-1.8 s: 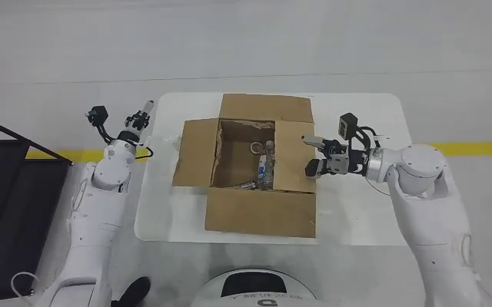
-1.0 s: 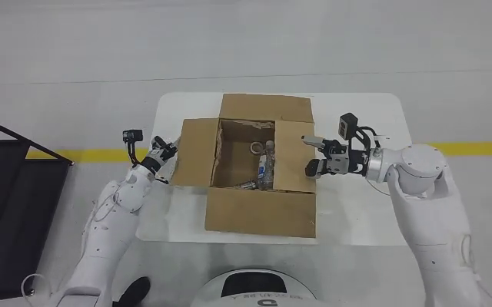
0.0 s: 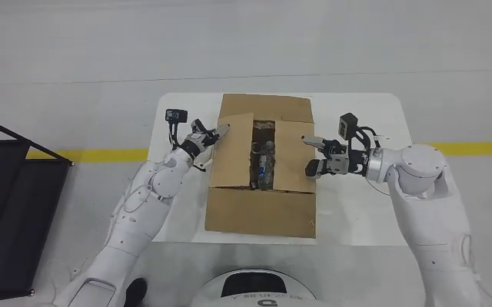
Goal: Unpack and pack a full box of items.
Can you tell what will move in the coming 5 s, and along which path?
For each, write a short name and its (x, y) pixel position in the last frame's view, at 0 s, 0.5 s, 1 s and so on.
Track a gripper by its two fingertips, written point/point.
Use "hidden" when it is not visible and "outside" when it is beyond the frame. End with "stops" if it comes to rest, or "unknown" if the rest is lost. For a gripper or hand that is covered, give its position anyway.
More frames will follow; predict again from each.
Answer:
brown cardboard box: (262, 165) (262, 165) (262, 165) (263, 166) (265, 167) (265, 167) (266, 165) (266, 168) (265, 177) stops
robot's left gripper: (201, 124)/(229, 126) (197, 119)/(224, 119) (202, 134)/(228, 143) (206, 133)/(235, 147) (208, 130)/(234, 143) (208, 130)/(234, 143) (208, 130)/(234, 143) (208, 130)/(234, 143) (206, 137)/(230, 156) (197, 155)/(216, 182) (190, 170)/(209, 202)
robot's right gripper: (303, 136)/(306, 169) (303, 136)/(306, 169) (303, 136)/(306, 169) (303, 136)/(306, 169) (307, 127)/(308, 160) (346, 82)/(329, 120) (328, 76)/(311, 113) (335, 74)/(308, 111) (314, 91)/(298, 127) (296, 98)/(289, 135) (288, 94)/(282, 132)

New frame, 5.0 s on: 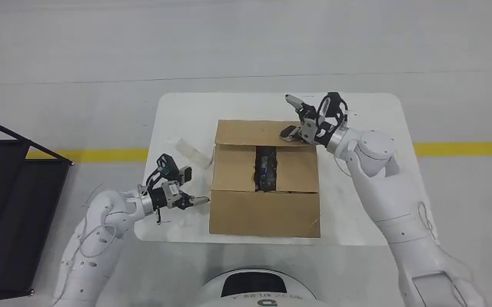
brown cardboard box: (265, 177) (265, 177) (266, 162) stops
robot's left gripper: (190, 170)/(209, 202) (201, 178)/(216, 214) (200, 162)/(216, 196) (202, 142)/(224, 167) (204, 132)/(230, 151) (196, 127)/(222, 141) (189, 124)/(214, 136) (182, 143)/(208, 165) (189, 148)/(216, 171) (193, 145)/(218, 166) (195, 144)/(220, 164)
robot's right gripper: (288, 94)/(282, 132) (285, 97)/(279, 134) (298, 97)/(286, 134) (338, 95)/(310, 129) (310, 123)/(303, 152) (296, 119)/(299, 150) stops

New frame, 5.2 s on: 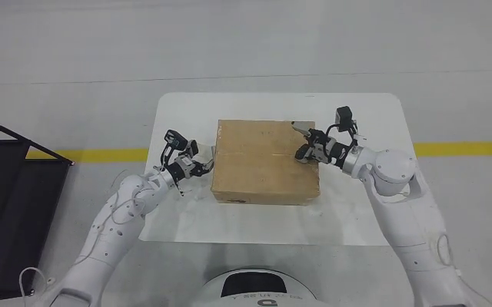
robot's left gripper: (195, 143)/(221, 164) (200, 144)/(224, 165) (201, 142)/(223, 164) (201, 136)/(223, 160) (207, 123)/(233, 153) (228, 109)/(255, 149) (189, 117)/(214, 144) (188, 151)/(214, 174) (186, 151)/(214, 171) (190, 145)/(219, 164) (167, 130)/(201, 143)

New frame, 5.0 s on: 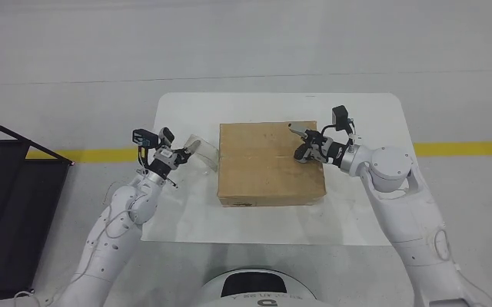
clear packing tape strip: (201, 150) (217, 137) (240, 137) (252, 147) (264, 157) (271, 164) stops
robot's left gripper: (167, 130)/(201, 143) (184, 91)/(225, 119) (216, 64)/(266, 112) (220, 55)/(269, 90) (138, 95)/(183, 107) (179, 126)/(216, 143) (188, 132)/(222, 153) (193, 132)/(226, 155) (198, 129)/(230, 154) (201, 127)/(233, 153) (201, 127)/(233, 153)
robot's right gripper: (290, 124)/(297, 152) (290, 124)/(297, 152) (290, 124)/(297, 152) (290, 124)/(297, 152) (290, 124)/(297, 152) (290, 124)/(297, 152) (290, 124)/(297, 152) (290, 124)/(297, 152) (304, 116)/(306, 145) (351, 131)/(341, 161) (333, 145)/(335, 173)

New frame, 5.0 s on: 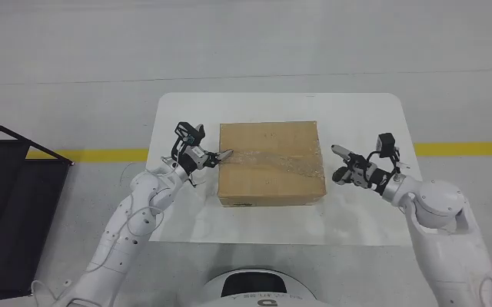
robot's right gripper: (333, 145)/(335, 173) (327, 164)/(327, 166) (331, 153)/(331, 153) (332, 148)/(333, 149) (335, 134)/(339, 156) (362, 127)/(353, 160) (326, 133)/(319, 159) (296, 133)/(301, 159) (249, 147)/(259, 155) (238, 153)/(239, 154) (241, 156)/(242, 156)

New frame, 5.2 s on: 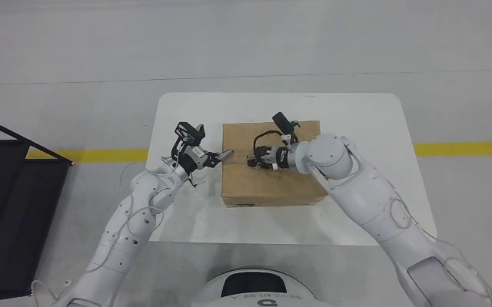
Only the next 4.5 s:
robot's left gripper: (201, 127)/(233, 153) (201, 127)/(233, 153) (201, 127)/(233, 153) (201, 127)/(233, 153) (201, 127)/(233, 153) (201, 127)/(233, 153) (185, 118)/(221, 138) (166, 117)/(201, 127) stops
robot's right gripper: (247, 156)/(247, 157) (265, 155)/(266, 155) (286, 153)/(287, 153) (305, 155)/(305, 155) (329, 149)/(329, 150) (336, 147)/(336, 147) (360, 134)/(359, 135) (369, 125)/(351, 143) (378, 122)/(348, 151) (378, 122)/(348, 151)

